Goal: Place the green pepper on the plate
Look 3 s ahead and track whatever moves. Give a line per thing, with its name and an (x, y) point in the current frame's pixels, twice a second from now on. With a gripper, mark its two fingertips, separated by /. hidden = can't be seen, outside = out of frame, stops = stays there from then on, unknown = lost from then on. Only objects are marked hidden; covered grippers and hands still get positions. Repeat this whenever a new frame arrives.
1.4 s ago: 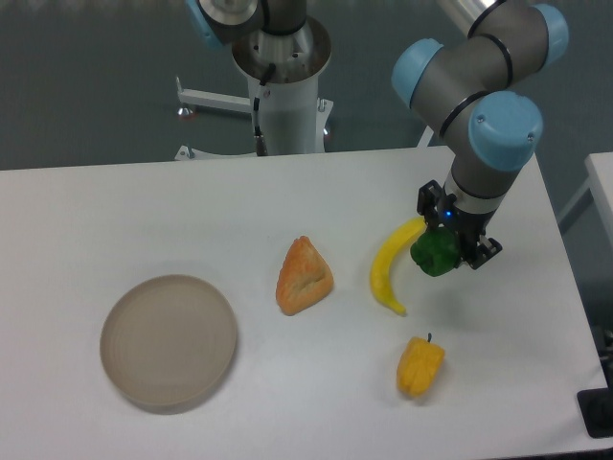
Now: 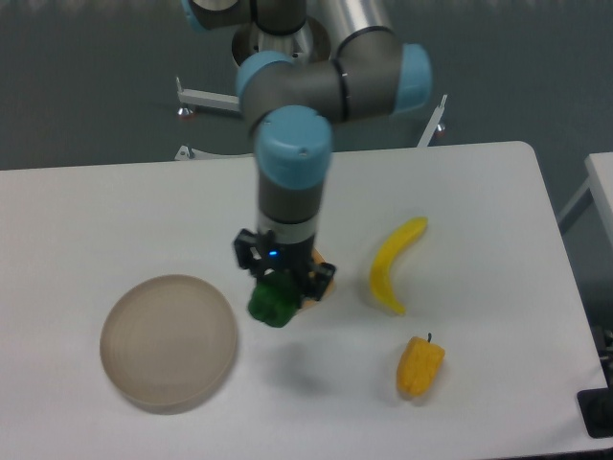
green bell pepper: (274, 301) (204, 311) (173, 321) (175, 324) stops
gripper: (276, 297)/(276, 297) (205, 304)/(205, 304) (182, 313)/(176, 310) (198, 331)/(152, 308) (242, 312)/(191, 292) (364, 273)/(319, 242) (437, 267)/(402, 227)

